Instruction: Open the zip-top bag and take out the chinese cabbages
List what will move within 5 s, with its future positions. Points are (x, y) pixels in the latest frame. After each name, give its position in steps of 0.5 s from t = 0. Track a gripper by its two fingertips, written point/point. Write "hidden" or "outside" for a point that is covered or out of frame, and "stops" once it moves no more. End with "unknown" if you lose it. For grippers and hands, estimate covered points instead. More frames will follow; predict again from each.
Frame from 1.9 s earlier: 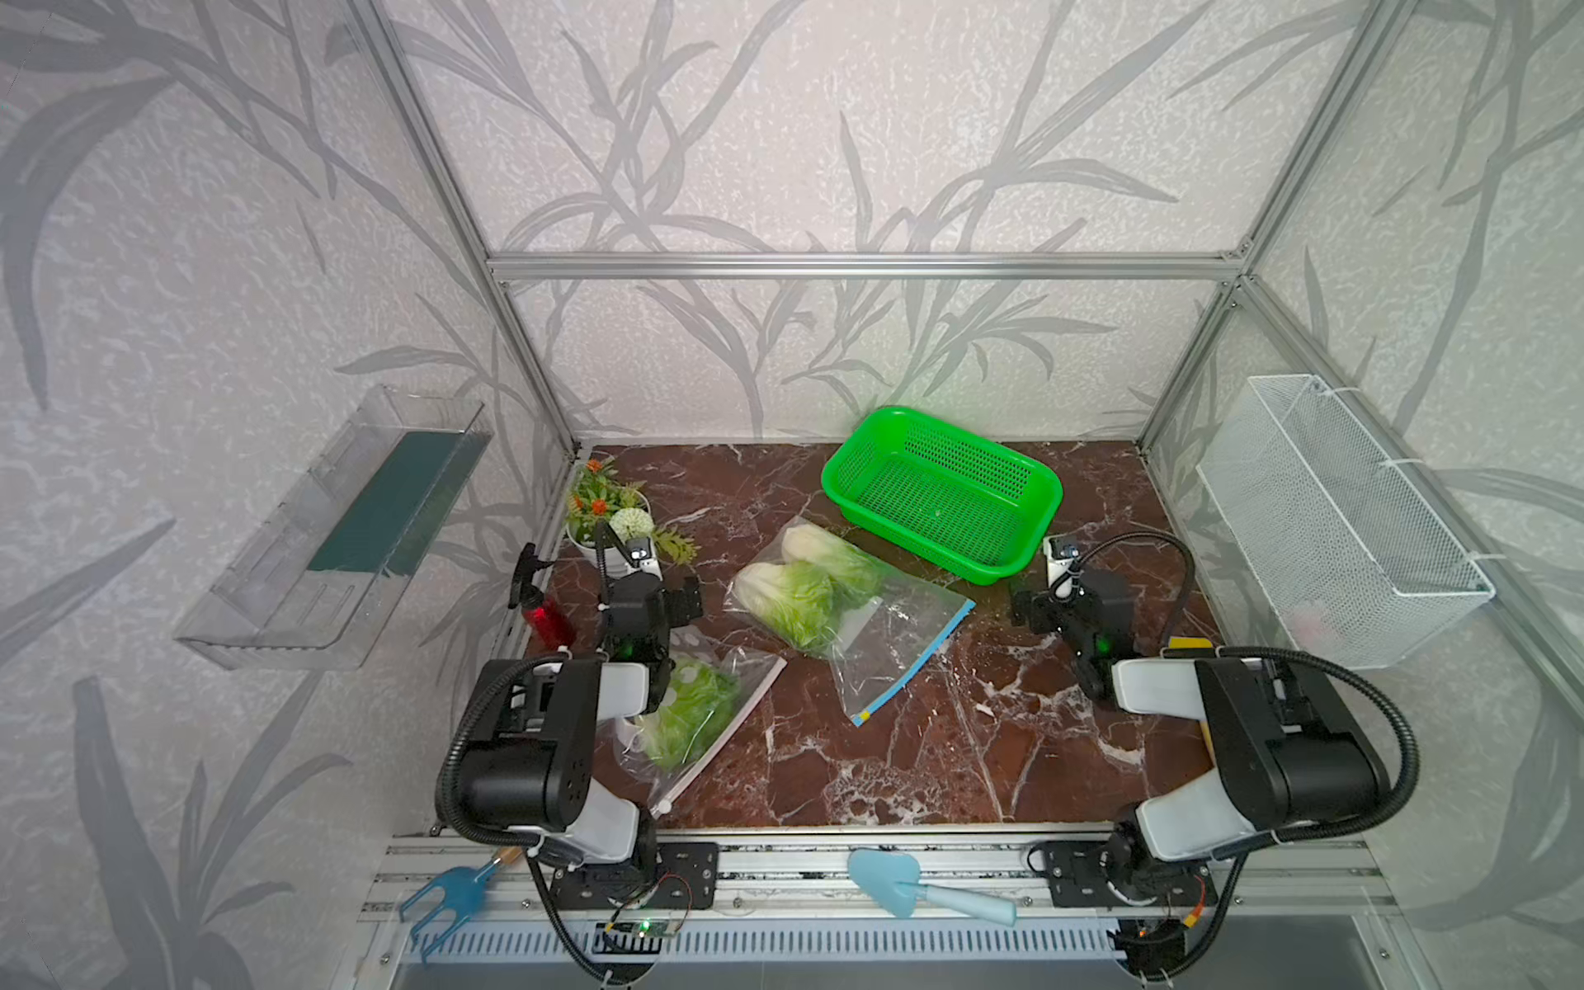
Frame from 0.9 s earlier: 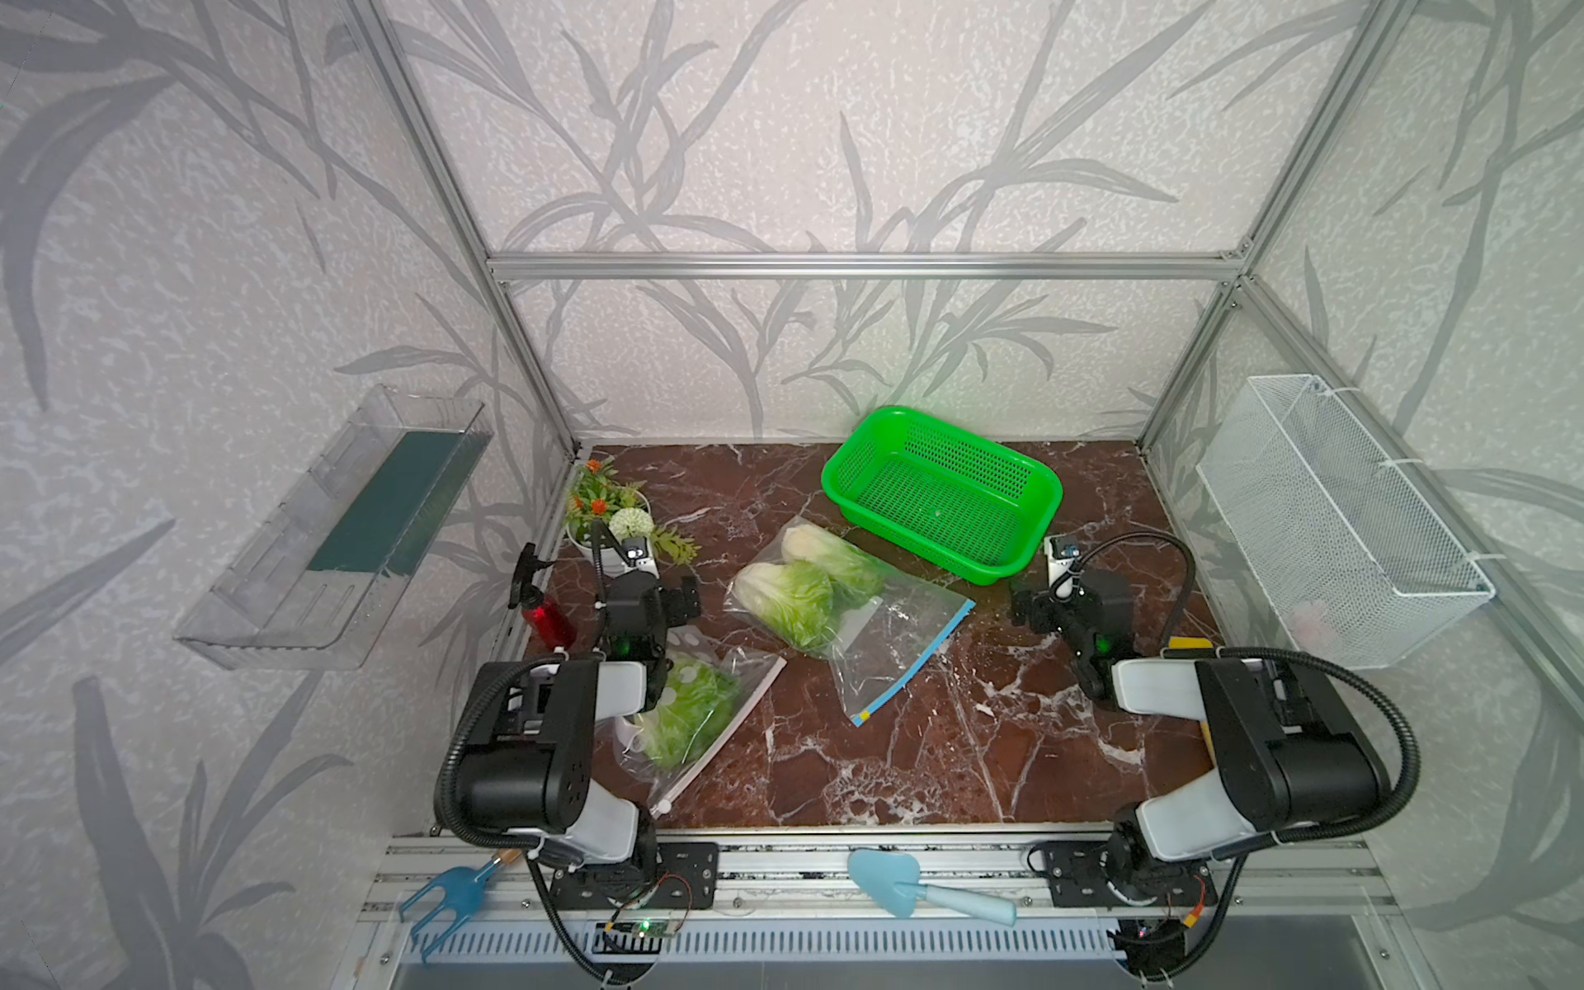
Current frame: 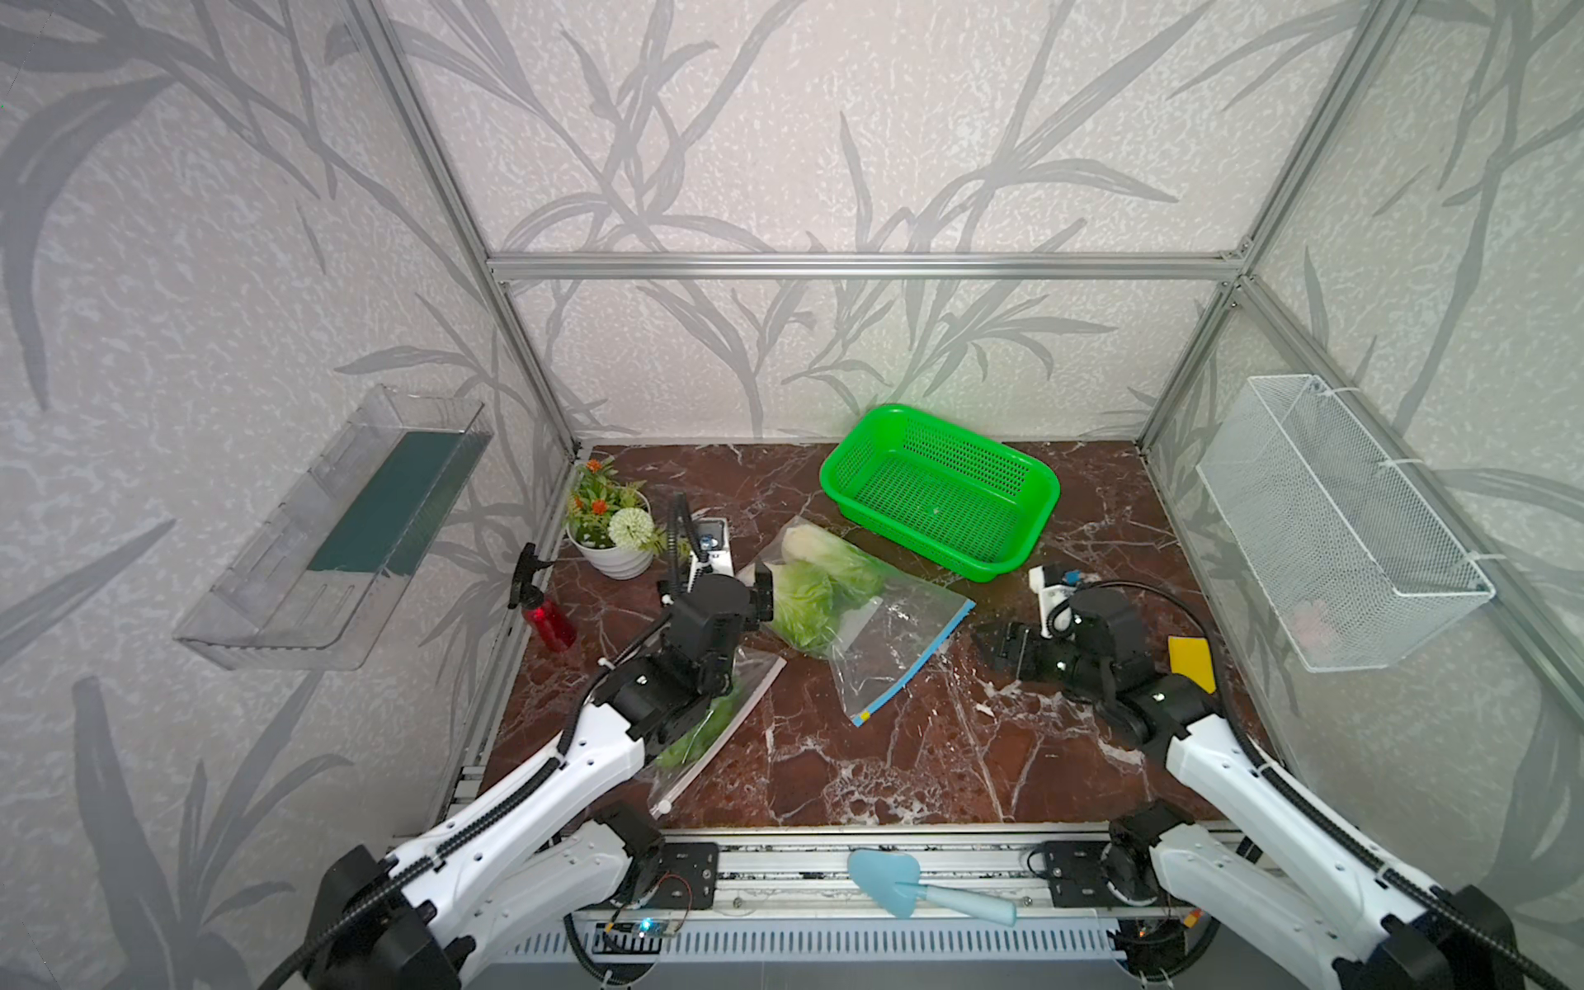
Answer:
clear blue-zip bag of chinese cabbages: (846, 614) (846, 614) (846, 614) (845, 610) (836, 587) (834, 567) (834, 562) (834, 559) (834, 558) (831, 550) (825, 547)
robot's left gripper: (688, 560)/(753, 558) (705, 566)/(769, 575) (718, 563)/(780, 582) (722, 566)/(781, 588) (769, 594)/(809, 622) (797, 602)/(831, 637) (808, 624)/(832, 650) (818, 608)/(846, 632) (829, 592)/(839, 599) (823, 573)/(825, 574) (822, 561)/(823, 563)
robot's right gripper: (974, 630)/(1013, 635) (932, 676)/(965, 688) (890, 666)/(909, 678) (881, 655)/(882, 656) (869, 603)/(870, 604) (868, 571)/(868, 572) (861, 559)/(861, 560) (860, 550)/(860, 551) (859, 546)/(859, 547) (881, 531)/(889, 563) (891, 530)/(927, 523)

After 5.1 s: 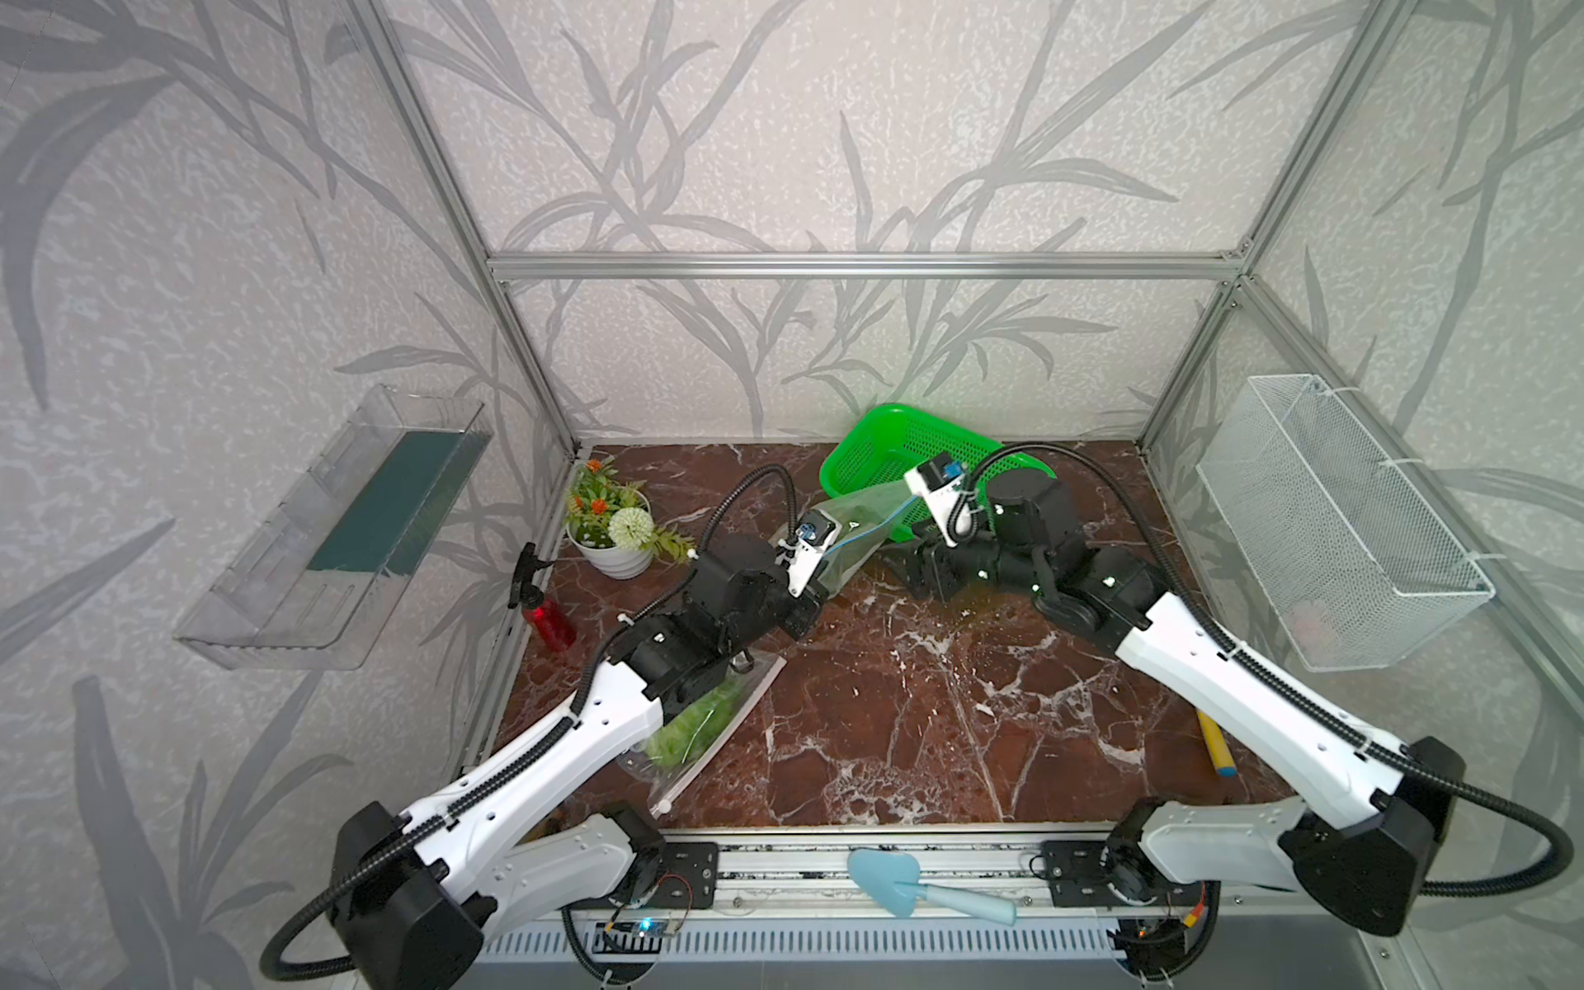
clear blue-zip bag of chinese cabbages: (824, 547) (829, 550) (832, 554) (830, 562) (825, 570) (816, 576) stops
robot's left gripper: (822, 562)/(824, 563) (832, 573)/(833, 574) (838, 590)/(839, 592) (835, 587)/(836, 589) (825, 580)/(828, 585) (798, 575)/(819, 597) (794, 558)/(811, 575) (807, 555)/(817, 565) stops
robot's right gripper: (877, 554)/(910, 530) (859, 603)/(869, 558) (852, 592)/(855, 556) (839, 597)/(839, 575) (835, 581)/(835, 579) (838, 567)/(838, 566) (836, 562)/(836, 560) (835, 557)/(835, 555) (831, 549)/(832, 547) (829, 559)/(834, 532) (814, 567)/(816, 531)

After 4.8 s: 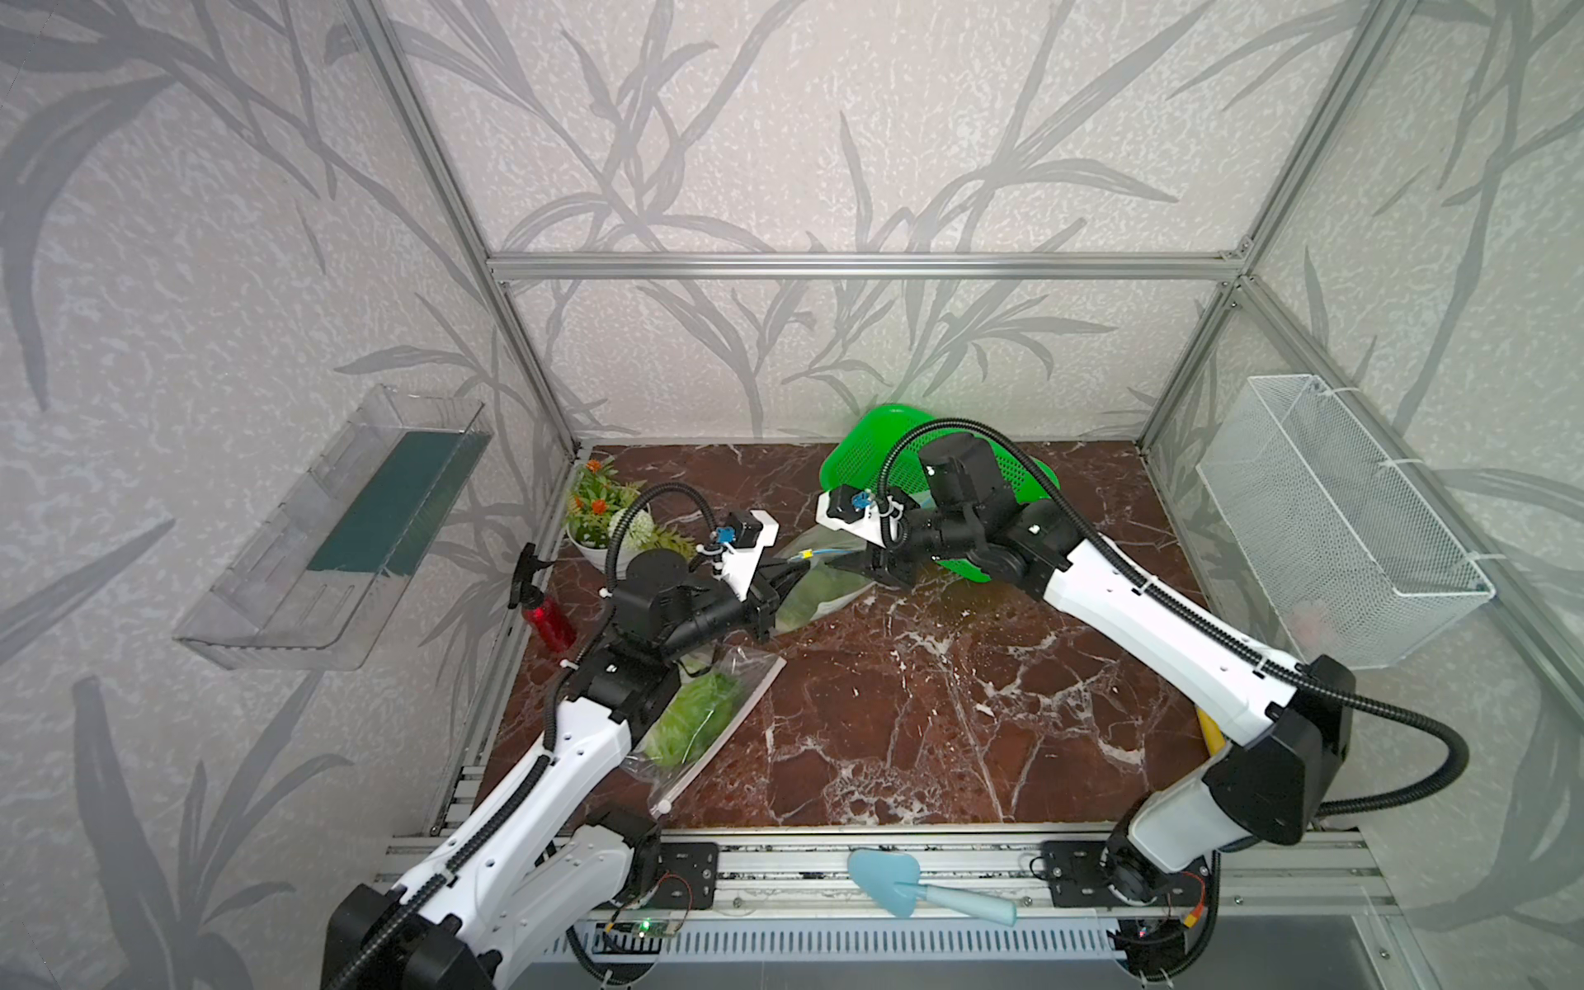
robot's right gripper: (826, 564)/(831, 528) (804, 564)/(805, 536) stops

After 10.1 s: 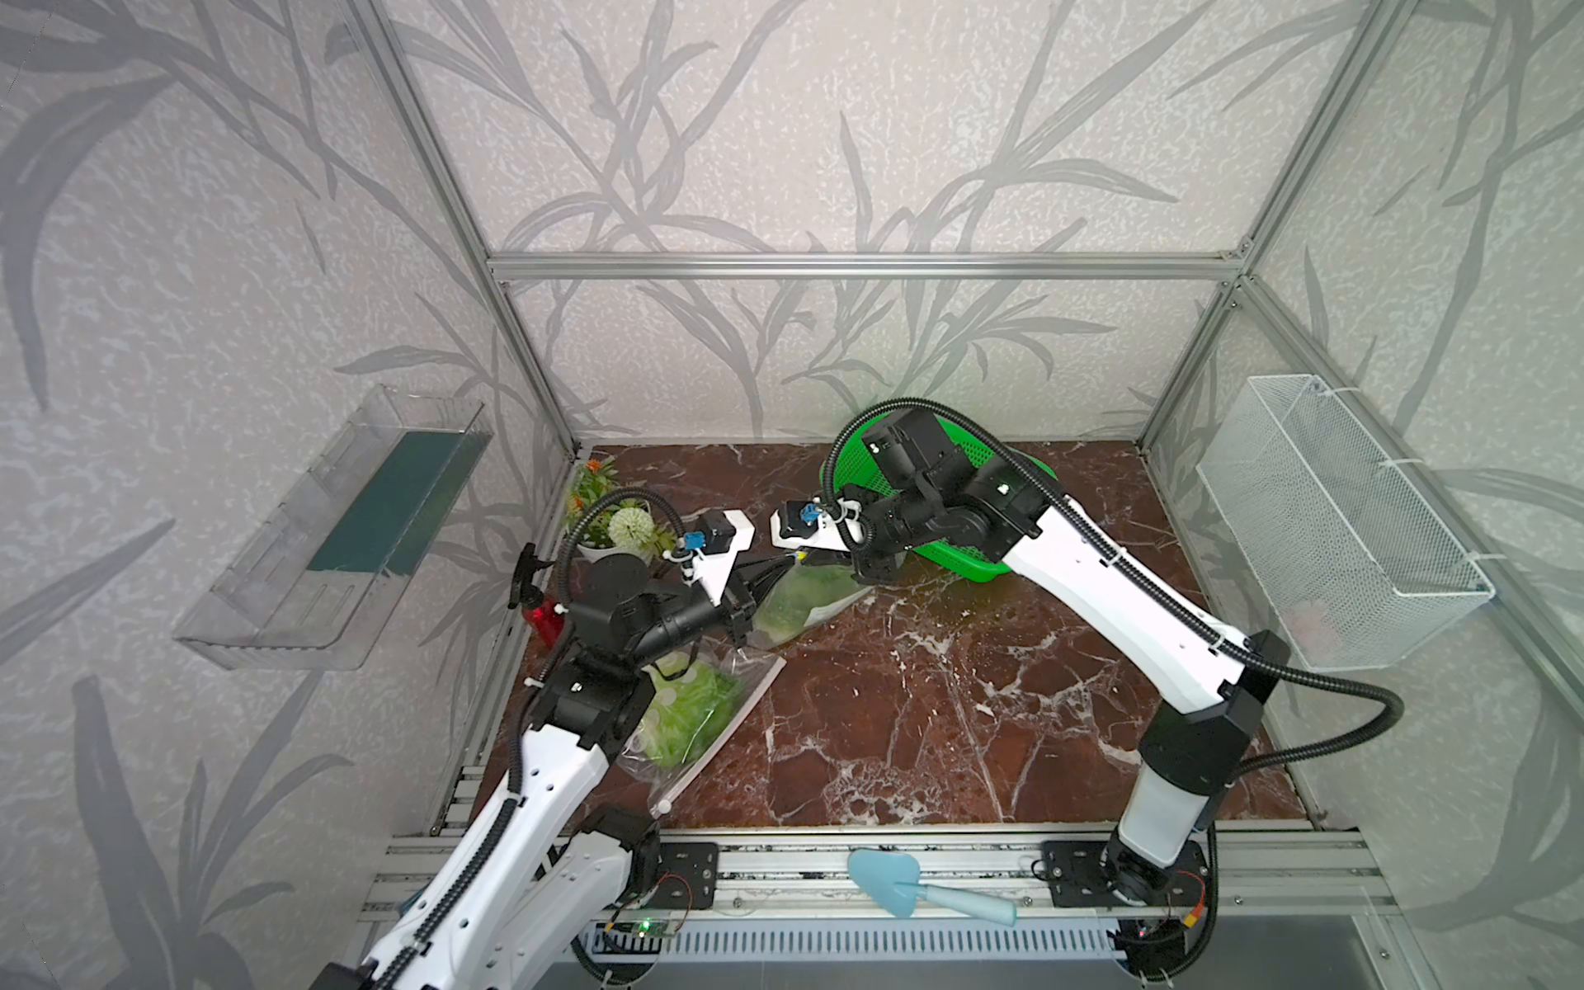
robot's right gripper: (807, 560)/(807, 554) (825, 552)/(824, 542) (834, 559)/(833, 522) (812, 551)/(811, 522) stops

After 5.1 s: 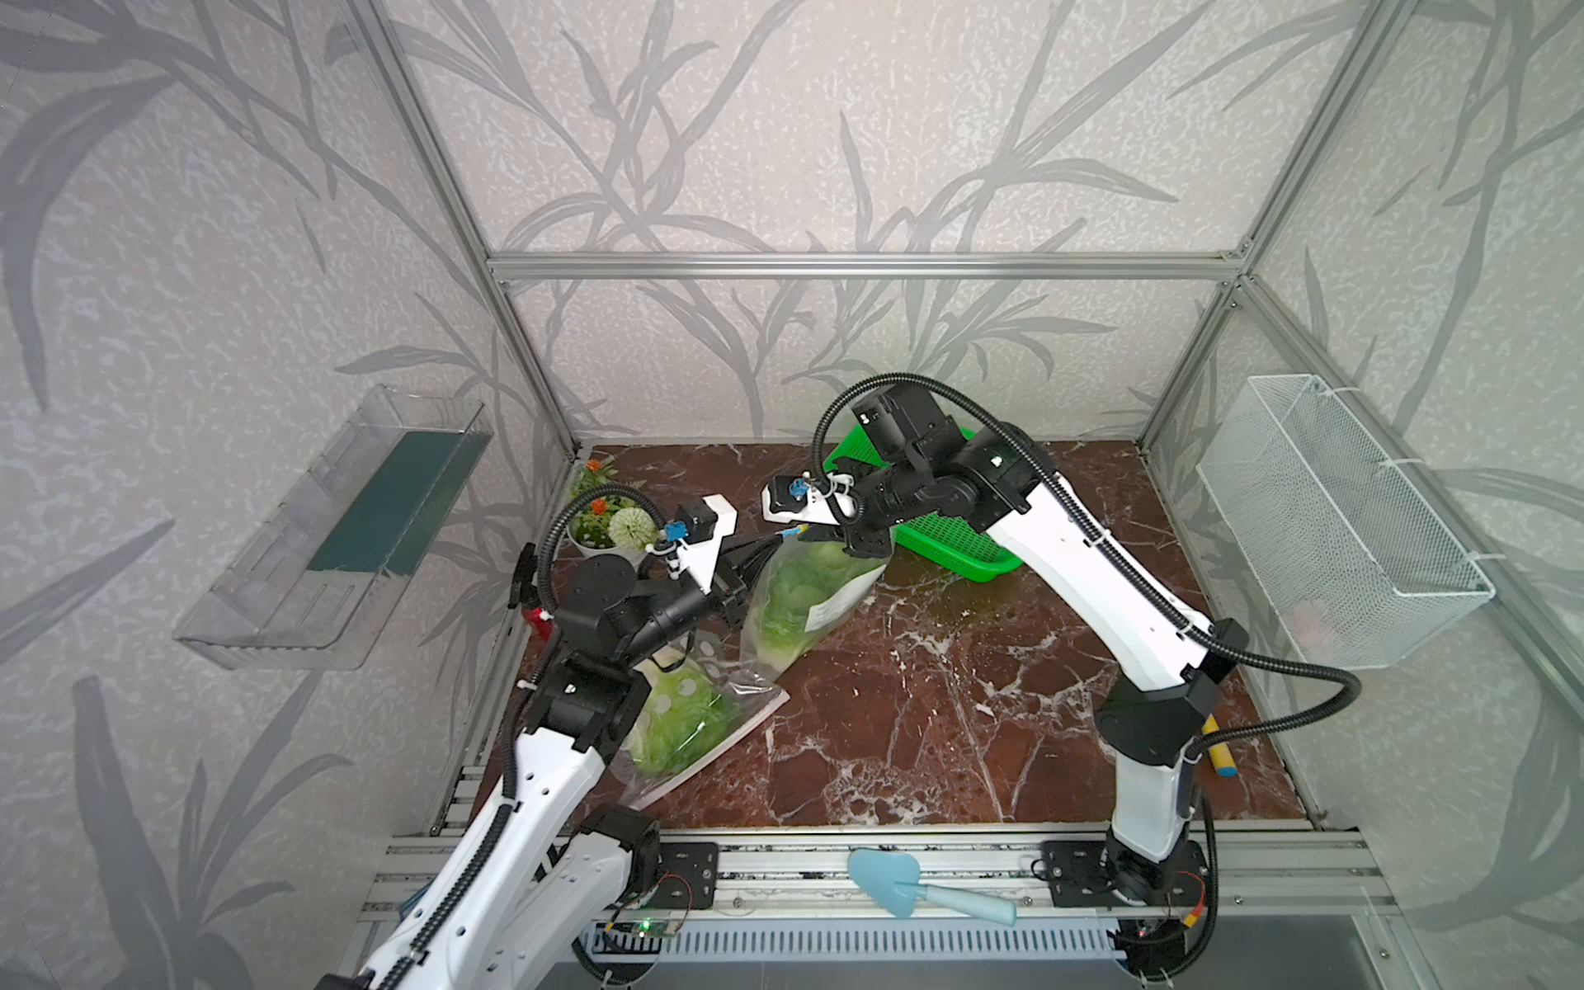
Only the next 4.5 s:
robot's right gripper: (800, 540)/(799, 525) (801, 541)/(800, 526) (803, 540)/(802, 533) (808, 542)/(807, 535) (830, 535)/(830, 528) (811, 533)/(811, 527) (809, 534)/(808, 527) (810, 533)/(809, 527) (835, 528)/(834, 520) (889, 527)/(889, 519)

